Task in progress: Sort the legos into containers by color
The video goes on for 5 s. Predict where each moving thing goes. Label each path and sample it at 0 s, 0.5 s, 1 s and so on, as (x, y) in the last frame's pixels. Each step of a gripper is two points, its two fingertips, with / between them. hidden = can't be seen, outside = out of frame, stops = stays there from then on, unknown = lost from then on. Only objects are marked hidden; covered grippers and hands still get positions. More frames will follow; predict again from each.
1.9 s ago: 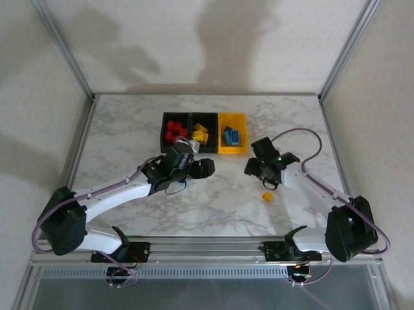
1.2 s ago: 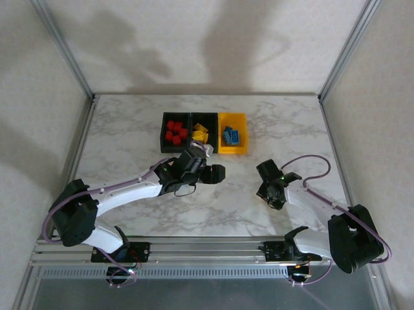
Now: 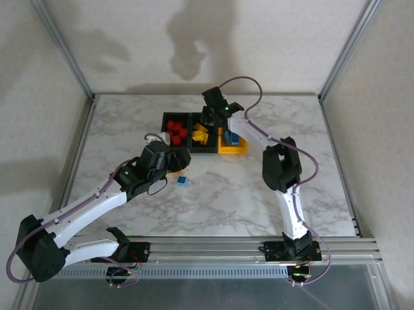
square yellow lego brick: (179, 169) (179, 169) hidden hidden hidden (182, 170) (186, 160) hidden hidden (203, 128) (203, 128)
robot's left gripper: (172, 157)/(186, 153) (167, 158)/(181, 153) (166, 165)/(179, 159) (168, 166)/(185, 164) (170, 165)/(185, 165) (175, 165)/(184, 165) (181, 155)/(189, 155) (203, 120)/(211, 120) (199, 124)/(208, 123) (194, 124)/(206, 123) (163, 149)/(184, 148)
robot's right gripper: (207, 118)/(212, 119) (199, 121)/(210, 123) (208, 127)/(221, 129) (231, 164)/(244, 167) (239, 166)/(252, 169) (239, 166)/(253, 170) (240, 167)/(253, 170) (243, 170)/(256, 174) stops

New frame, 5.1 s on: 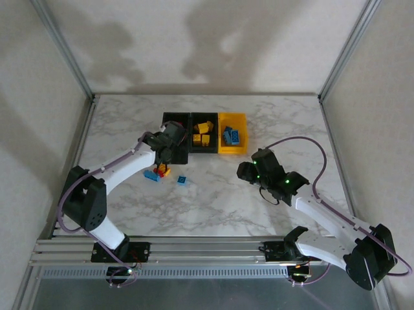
rectangular yellow lego brick: (164, 170) (164, 170) (165, 170) (169, 171) (171, 168) hidden (207, 137) stops
robot's left gripper: (158, 156)/(181, 156) (154, 161)/(175, 167) (157, 166)/(174, 171) (164, 168)/(174, 171) (177, 153)/(187, 155) (202, 135)/(211, 138) (202, 128)/(216, 132) (181, 139)/(199, 141) (144, 177)/(160, 169) (135, 183)/(147, 171) (137, 184)/(149, 173)
robot's right gripper: (242, 170)/(255, 174) (243, 169)/(255, 173) (243, 169)/(256, 173) (244, 169)/(256, 173) (243, 169)/(256, 174) (246, 169)/(258, 174) (248, 170)/(261, 175) (239, 170)/(253, 174) (201, 172)/(215, 172) (176, 176)/(190, 176) (184, 178)/(190, 178)

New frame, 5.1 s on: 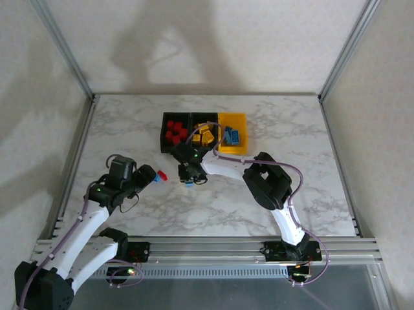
square blue lego brick: (189, 182) (212, 160) (221, 139) (226, 126) stops
red lego brick: (162, 175) hidden hidden hidden hidden (162, 175) (162, 175) (163, 176) (164, 177) (167, 179) (174, 200)
robot's left gripper: (139, 184)/(151, 173) (163, 177)/(177, 169) (177, 168)/(191, 161) (168, 167)/(183, 159) (153, 166)/(168, 156) (156, 163)/(171, 156) (159, 163)/(176, 157) (161, 168)/(177, 165) (157, 168)/(174, 169) (162, 175)/(174, 177) (165, 174)/(176, 176)
robot's right gripper: (186, 178)/(191, 178) (207, 155)/(213, 156) (226, 120)/(232, 122) (223, 120)/(234, 123) (225, 116)/(237, 119) (236, 144)/(248, 147) (238, 150)/(250, 154) (239, 149)/(251, 153) (239, 151)/(251, 155) stops

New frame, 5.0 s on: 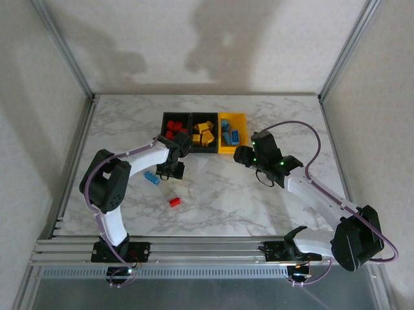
red lego brick: (175, 202) (175, 202) (175, 202) hidden hidden hidden hidden (174, 132) stops
robot's left gripper: (165, 174)/(177, 176) (166, 193)/(185, 194) (163, 200)/(183, 191) (167, 203)/(182, 197) (177, 189)/(185, 186) (171, 143)/(179, 140) (169, 128)/(177, 125) (166, 127)/(181, 122) (142, 161)/(160, 154) (141, 181)/(158, 172) (149, 179)/(154, 177)
robot's right gripper: (238, 154)/(250, 157) (238, 153)/(250, 157) (239, 152)/(250, 156) (240, 153)/(251, 157) (240, 154)/(251, 158) (230, 159)/(240, 162) (231, 158)/(241, 161) (231, 159)/(242, 162) (227, 159)/(238, 161) (227, 159)/(238, 162) (230, 158)/(241, 160)

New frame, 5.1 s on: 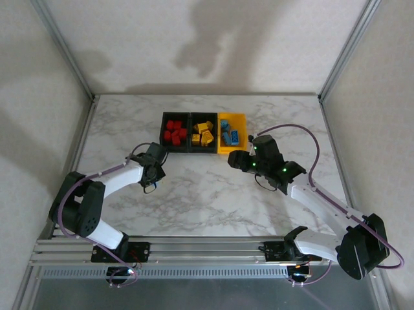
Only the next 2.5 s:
long blue lego brick: (153, 180) hidden hidden (225, 137) stops
robot's left gripper: (150, 178)/(154, 176) (177, 149)/(181, 148) (218, 129)/(222, 128) (223, 133)/(233, 132) (213, 126)/(232, 125) (125, 148)/(148, 138)
robot's right gripper: (230, 158)/(241, 160) (235, 159)/(246, 162) (244, 158)/(255, 162) (247, 161)/(259, 165) (249, 157)/(266, 163) (272, 140)/(295, 146)

